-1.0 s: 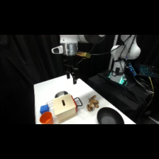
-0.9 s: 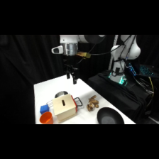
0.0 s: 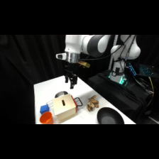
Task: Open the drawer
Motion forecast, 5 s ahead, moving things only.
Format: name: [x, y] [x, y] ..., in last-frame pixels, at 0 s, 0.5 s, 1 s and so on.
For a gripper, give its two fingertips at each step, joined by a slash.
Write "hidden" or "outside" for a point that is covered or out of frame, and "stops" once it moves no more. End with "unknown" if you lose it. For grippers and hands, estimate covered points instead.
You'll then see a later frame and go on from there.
wooden drawer with red front: [68, 105] [68, 105] [68, 105] [68, 105] [68, 105] [68, 105] [68, 105] [71, 104] [74, 104] [78, 102] [80, 102]
brown plush tiger: [93, 104] [93, 104] [93, 104] [93, 104] [93, 104] [93, 104] [93, 104] [93, 104] [93, 104] [96, 104] [97, 104]
gripper: [66, 82]/[71, 88] [74, 83]/[79, 89] [77, 88]/[82, 93] [78, 93]/[82, 99] [75, 94]/[80, 101] [74, 97]/[78, 103] [74, 97]/[77, 103] [75, 96]/[79, 102] [79, 96]/[84, 102] [84, 94]/[88, 99] [84, 93]/[89, 99]

